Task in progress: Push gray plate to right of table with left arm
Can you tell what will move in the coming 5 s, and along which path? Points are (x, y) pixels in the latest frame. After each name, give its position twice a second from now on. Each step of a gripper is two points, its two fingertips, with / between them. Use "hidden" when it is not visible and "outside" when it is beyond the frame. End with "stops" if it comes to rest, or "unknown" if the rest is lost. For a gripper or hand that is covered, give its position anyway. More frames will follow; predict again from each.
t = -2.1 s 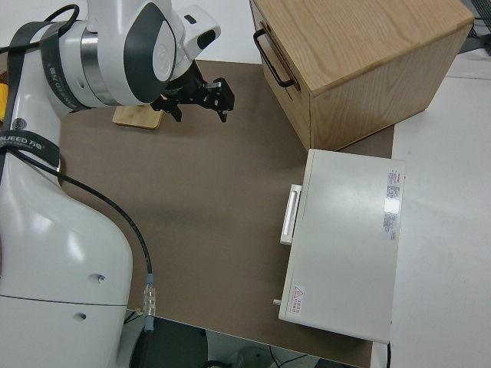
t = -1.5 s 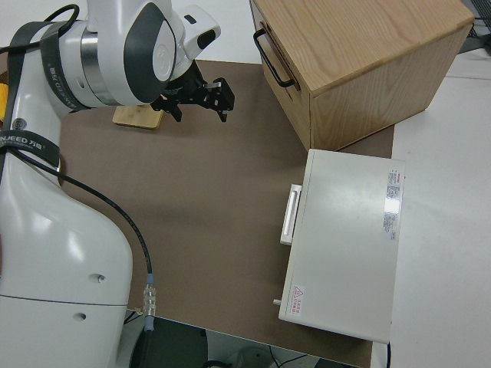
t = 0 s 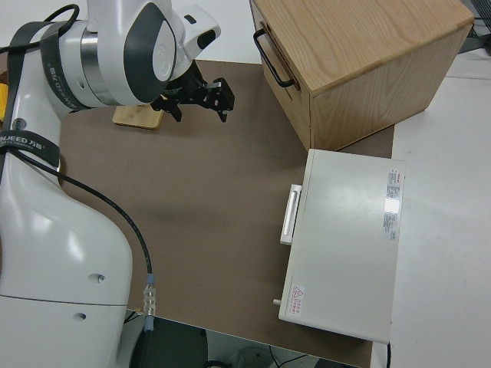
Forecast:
gray round plate: (35, 164) (35, 164) (35, 164) (35, 164) (35, 164) (37, 165) (40, 166) (51, 170) (71, 178) (92, 185) (113, 192)
left gripper: outside outside outside outside outside outside outside (32, 166)/(31, 174) (51, 173)/(50, 182) (71, 180)/(70, 190) (91, 186)/(90, 197)

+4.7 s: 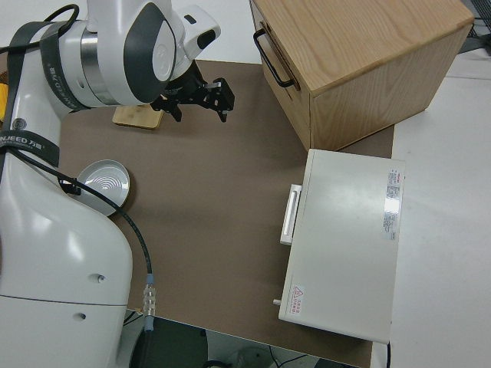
gray round plate: (101, 189) (123, 195) (144, 201) (165, 208) (182, 215) stops
left gripper: (81, 183)/(80, 194) (101, 188)/(100, 200) (123, 194)/(121, 207) (143, 201)/(141, 215) (160, 209)/(157, 224) (166, 211)/(163, 224) (171, 213)/(169, 224) (160, 203)/(158, 214) outside outside outside

